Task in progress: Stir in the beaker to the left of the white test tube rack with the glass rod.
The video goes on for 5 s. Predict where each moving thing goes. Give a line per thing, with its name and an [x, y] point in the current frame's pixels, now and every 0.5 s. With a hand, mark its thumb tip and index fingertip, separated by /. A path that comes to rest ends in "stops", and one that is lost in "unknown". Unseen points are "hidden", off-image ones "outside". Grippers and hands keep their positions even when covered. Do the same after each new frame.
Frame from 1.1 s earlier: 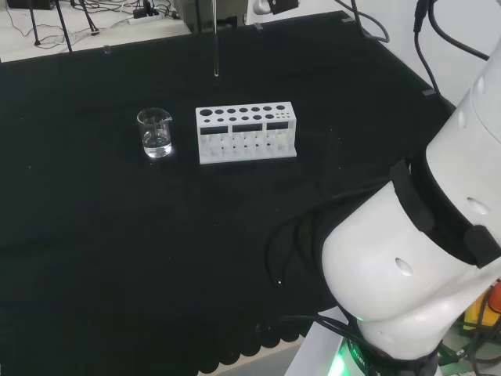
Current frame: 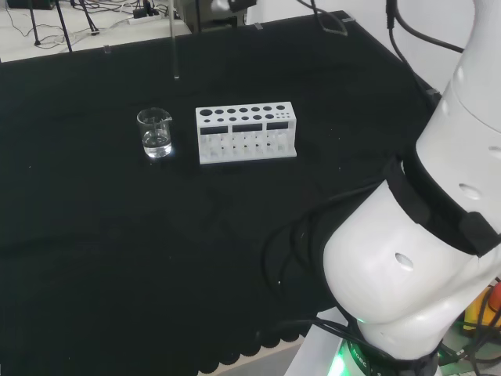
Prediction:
glass rod: [172, 28] [153, 45] [138, 62] [140, 78] [143, 94] [142, 99] [145, 98] [150, 100] [155, 102] [149, 103] [152, 97]
robot hand: outside outside [136, 21]/[129, 23] [139, 34]/[131, 39] [141, 50]/[134, 55] [140, 56]/[133, 61] [143, 55]/[136, 60] [149, 56]/[142, 62] [155, 59]/[148, 64] [148, 60]/[141, 66] [150, 54]/[144, 60]

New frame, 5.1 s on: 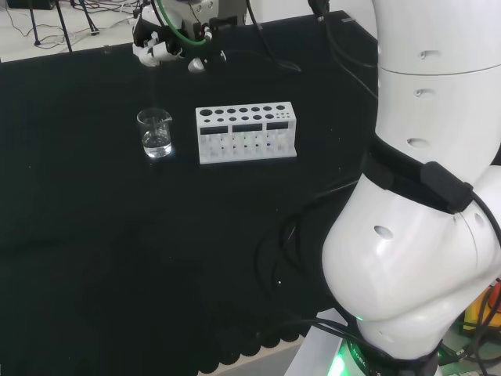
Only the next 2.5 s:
glass rod: [153, 96] [149, 106] [151, 105] [154, 104] [151, 101] [145, 98]
robot hand: [151, 52]/[145, 58] [146, 63]/[140, 69] [149, 62]/[143, 68] [152, 61]/[145, 66] [150, 58]/[143, 63] [144, 54]/[137, 60]

